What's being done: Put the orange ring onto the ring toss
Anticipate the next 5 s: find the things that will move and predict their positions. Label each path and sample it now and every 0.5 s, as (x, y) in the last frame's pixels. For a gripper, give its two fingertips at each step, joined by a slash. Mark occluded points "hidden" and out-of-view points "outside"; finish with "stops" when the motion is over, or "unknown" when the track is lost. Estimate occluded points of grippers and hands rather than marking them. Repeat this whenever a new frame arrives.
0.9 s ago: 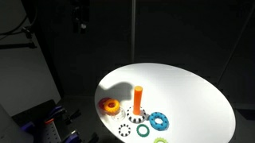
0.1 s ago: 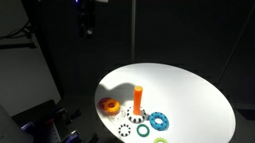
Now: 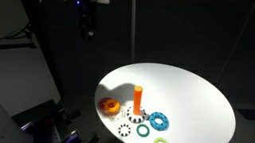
gripper: (89, 41)/(83, 39) (98, 55)/(93, 52) (105, 72)/(100, 68) (111, 83)/(106, 77) (113, 87)/(110, 80) (114, 88)/(111, 80) (115, 93)/(111, 85) (114, 100)/(112, 91) (113, 104)/(111, 96) (112, 106)/(111, 100) (112, 104)/(112, 102)

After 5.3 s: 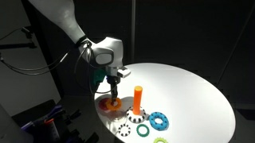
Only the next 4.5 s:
orange ring: (114, 104) (118, 95) (121, 85) (126, 84) (132, 84) (137, 84) (138, 87) (138, 90) (138, 101) (137, 112)
gripper: (114, 101)/(114, 100) (117, 93)/(117, 92) (120, 83)/(120, 82) (126, 77)/(126, 76) (131, 78)/(131, 77) (137, 82)/(137, 81) (141, 86)/(140, 85) (138, 87)/(138, 85) (137, 89)/(136, 83) (135, 89)/(133, 81)

